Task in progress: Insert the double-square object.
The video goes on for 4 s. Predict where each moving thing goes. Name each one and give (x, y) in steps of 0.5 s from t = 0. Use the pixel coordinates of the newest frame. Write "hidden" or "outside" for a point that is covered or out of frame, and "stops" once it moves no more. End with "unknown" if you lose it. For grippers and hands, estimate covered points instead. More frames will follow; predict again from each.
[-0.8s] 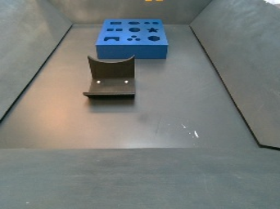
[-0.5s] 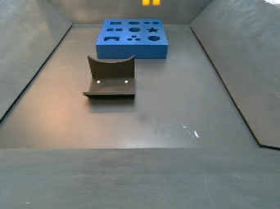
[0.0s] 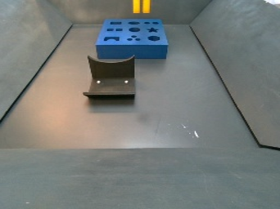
yellow double-square peg: (141, 6) (135, 7) (129, 8) (122, 9) (117, 10) (114, 11) (113, 12) stops

